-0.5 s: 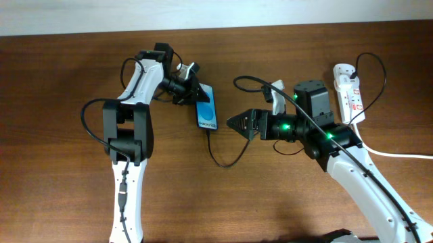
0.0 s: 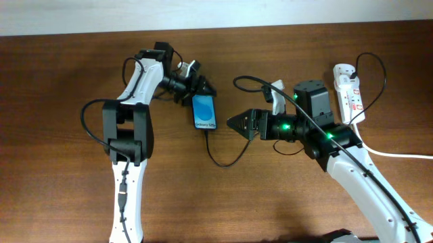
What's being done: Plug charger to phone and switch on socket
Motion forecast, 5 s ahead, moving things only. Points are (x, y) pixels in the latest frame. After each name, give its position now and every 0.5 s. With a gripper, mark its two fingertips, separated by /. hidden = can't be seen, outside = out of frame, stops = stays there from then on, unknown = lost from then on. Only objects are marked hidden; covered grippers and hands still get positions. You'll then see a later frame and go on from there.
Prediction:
robot's left gripper: (205, 103)/(217, 94) (197, 103)/(218, 93) (166, 107)/(193, 102) (132, 47)/(170, 43) stops
robot's right gripper: (229, 122)/(247, 123) (229, 123)/(247, 123) (230, 124)/(248, 125) (309, 91)/(341, 100) outside (389, 84)/(409, 104) (359, 88)/(379, 105) (357, 91)/(380, 106) (355, 92)/(379, 107) (428, 77)/outside (384, 34)/(424, 44)

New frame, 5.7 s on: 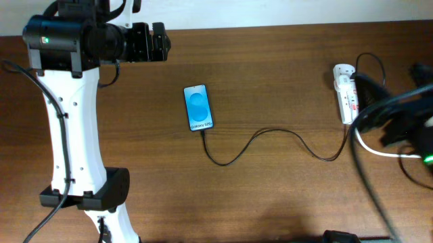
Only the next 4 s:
robot's left gripper: (131, 49)/(169, 45) (131, 49)/(169, 45) (131, 49)/(169, 45) (126, 49)/(165, 46) (134, 87)/(169, 85) (126, 140)/(163, 147) (119, 155)/(155, 158) stops
robot's right gripper: (358, 77)/(410, 66) (311, 137)/(349, 133) (305, 146)/(340, 144) stops

